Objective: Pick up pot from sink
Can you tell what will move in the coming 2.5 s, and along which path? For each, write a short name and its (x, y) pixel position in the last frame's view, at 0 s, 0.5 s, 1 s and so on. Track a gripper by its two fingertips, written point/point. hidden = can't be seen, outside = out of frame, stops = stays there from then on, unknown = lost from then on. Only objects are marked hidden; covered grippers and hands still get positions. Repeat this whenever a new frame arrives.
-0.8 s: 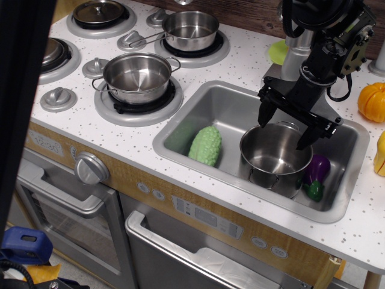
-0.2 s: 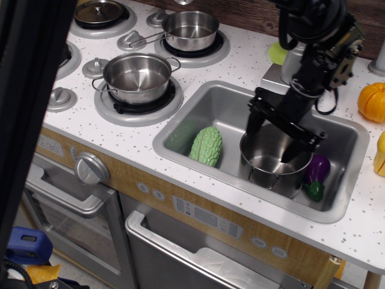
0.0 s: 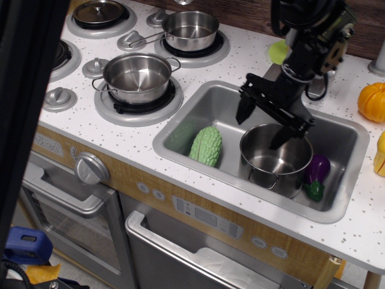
black gripper: (239, 123)/(273, 148) (225, 127)/(257, 149) (215, 132)/(248, 151) (226, 140)/(249, 152) (239, 150)/(246, 153) (237, 146)/(244, 148)

